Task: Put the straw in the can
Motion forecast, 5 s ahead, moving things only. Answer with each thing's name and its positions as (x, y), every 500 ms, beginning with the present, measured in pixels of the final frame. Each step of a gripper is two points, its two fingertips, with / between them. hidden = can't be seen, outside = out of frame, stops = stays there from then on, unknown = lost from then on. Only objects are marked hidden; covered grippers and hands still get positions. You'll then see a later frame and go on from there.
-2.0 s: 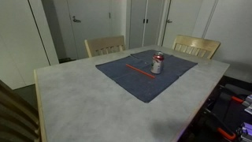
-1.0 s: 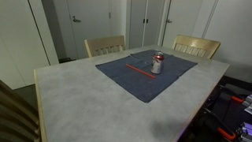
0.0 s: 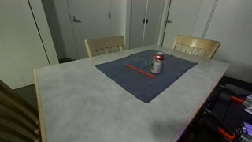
gripper: outside outside outside outside outside (193, 12)/(206, 14) (170, 22)/(177, 26) (165, 22)/(171, 26) (167, 24)/(169, 28) (160, 33)/(160, 36) (153, 47)/(151, 51)

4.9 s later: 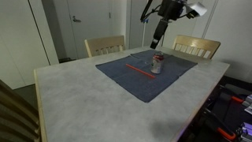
gripper: (155, 44)/(153, 47) (150, 53)/(145, 58) (143, 57)/(138, 62) (137, 61)/(133, 67) (137, 60)/(133, 66) (137, 55)/(130, 60) (138, 63)/(132, 68) (136, 66)/(128, 71) (136, 65)/(128, 69) stops

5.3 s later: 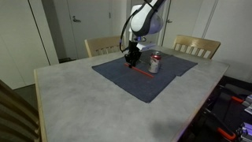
red straw: (139, 70) (141, 68) (143, 66) (144, 63) (141, 48) (141, 36) (142, 31) (143, 30) (148, 27) (156, 25) (164, 27)
gripper: (134, 66)/(130, 68) (134, 66)/(133, 66) (140, 64)/(139, 65) (136, 59)/(136, 60) (132, 45)/(132, 45) (132, 28)/(132, 29) (134, 25)/(133, 25) (134, 24)/(133, 24) (142, 19)/(141, 19) (151, 14)/(150, 14) (160, 14)/(158, 15)

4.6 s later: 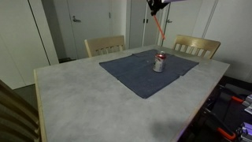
red straw: (158, 24) (166, 27) (169, 31) (171, 34) (163, 35) (162, 34) (161, 33) (161, 33) (163, 34) (164, 37) (166, 35)
gripper: (153, 14)/(152, 14) (161, 15)/(160, 15) (171, 18)/(169, 18) (170, 20)/(168, 20) (162, 23)/(161, 23) (161, 22)/(160, 22) (160, 20)/(159, 20) (162, 21)/(161, 21) (163, 22)/(162, 22) (165, 26)/(164, 26) (168, 23)/(166, 23)

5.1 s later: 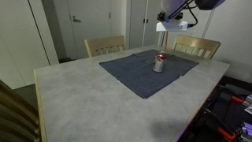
red straw: (167, 35) (166, 35) (165, 35) (164, 35) (165, 35) (165, 35) (165, 36) (165, 38) (164, 43) (163, 46) (165, 47)
red and silver soda can: (159, 62) (159, 62) (159, 62) (159, 62) (159, 62) (159, 62) (159, 62) (160, 62) (163, 63) (165, 63) (166, 63)
gripper: (168, 22)/(167, 23) (170, 23)/(168, 23) (167, 24)/(166, 24) (166, 25)/(164, 25) (166, 25)/(164, 25) (167, 25)/(165, 25) (167, 25)/(166, 25) (167, 27)/(166, 27) (166, 32)/(165, 32) (164, 37)/(162, 37) (165, 36)/(164, 36)

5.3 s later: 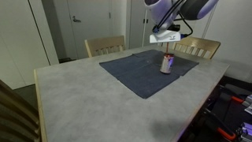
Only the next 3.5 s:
gripper: (168, 35)/(167, 36) (170, 37)/(169, 37) (172, 38)/(170, 38) (174, 37)/(169, 38) (177, 35)/(165, 37) (176, 27)/(159, 29) (165, 18)/(148, 20) (157, 26)/(140, 28)

